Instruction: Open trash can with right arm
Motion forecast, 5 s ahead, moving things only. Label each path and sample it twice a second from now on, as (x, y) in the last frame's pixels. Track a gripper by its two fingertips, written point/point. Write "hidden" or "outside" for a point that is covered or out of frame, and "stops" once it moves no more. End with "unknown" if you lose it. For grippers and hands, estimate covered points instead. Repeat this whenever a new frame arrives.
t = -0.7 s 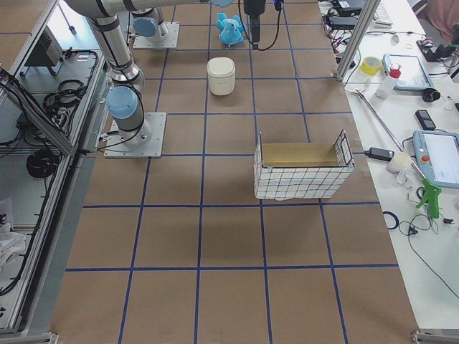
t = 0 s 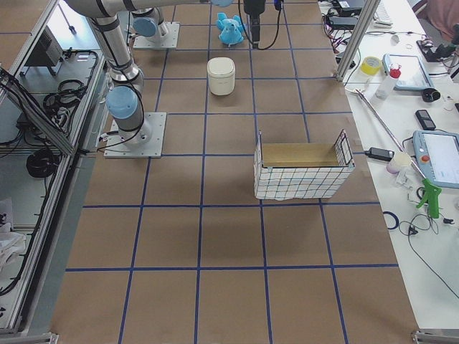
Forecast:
black robot gripper: (255, 49)/(255, 47) (255, 48)/(255, 47) (255, 47)/(255, 46) (254, 47)/(254, 45) (249, 46)/(249, 45) (239, 51)/(239, 49) (230, 61)/(230, 60) (223, 69)/(223, 68) (222, 72)/(222, 70) (224, 64)/(224, 63) (227, 51)/(227, 50)

